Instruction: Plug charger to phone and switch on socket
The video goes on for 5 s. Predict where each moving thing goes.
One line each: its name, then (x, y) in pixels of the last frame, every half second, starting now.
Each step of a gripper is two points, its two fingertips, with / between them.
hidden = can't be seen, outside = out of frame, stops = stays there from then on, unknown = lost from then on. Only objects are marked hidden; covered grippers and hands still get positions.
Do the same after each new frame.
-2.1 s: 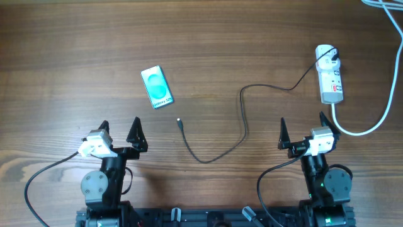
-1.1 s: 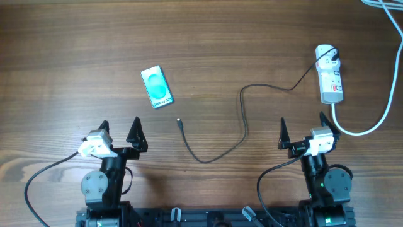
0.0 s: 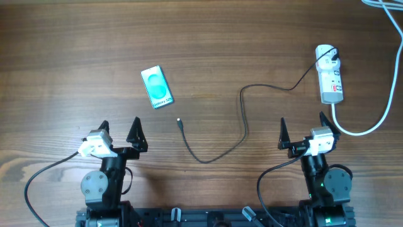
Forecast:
robot's left gripper: (107, 122)/(137, 119) (107, 122)/(137, 119) (107, 122)/(137, 119) (107, 122)/(137, 119) (101, 116)/(132, 114) (102, 121)/(133, 118) (95, 113)/(128, 106) (93, 85)/(126, 71) (99, 85)/(131, 70) (115, 78)/(115, 78) (115, 78)/(115, 78)

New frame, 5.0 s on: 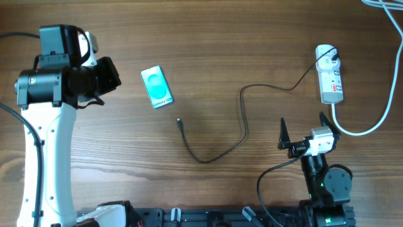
robot's left gripper: (115, 78)/(115, 78) (119, 80)/(119, 80) (117, 81)/(122, 79) (117, 83)/(123, 80) (117, 83)/(123, 80) (112, 75)/(126, 68) (103, 79)/(132, 66) (108, 85)/(136, 71) stops

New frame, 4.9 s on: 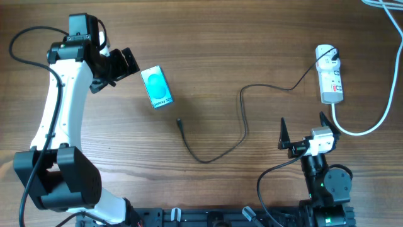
robot's left gripper: (109, 82)/(136, 68) (116, 80)/(144, 68) (120, 79)/(148, 67) (120, 76)/(148, 63) (122, 79)/(150, 67) (125, 89)/(152, 77) (127, 94)/(152, 82) (128, 98)/(154, 86) (132, 97)/(158, 86) (138, 98)/(164, 86) (146, 98)/(171, 86)

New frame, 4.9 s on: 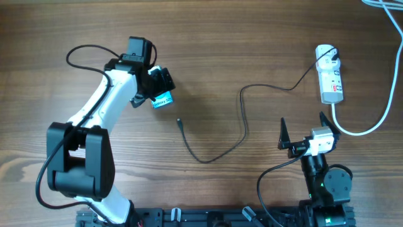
phone with turquoise screen: (157, 87) (157, 87) (157, 88) (157, 95) (158, 102) (161, 108) (164, 115) stops
robot's left gripper: (146, 98)/(170, 86) (144, 86)/(168, 72) (147, 98)/(168, 88) (148, 101)/(168, 92) (149, 114)/(174, 104) (147, 102)/(167, 92) (152, 124)/(179, 115) (143, 103)/(169, 91) stops

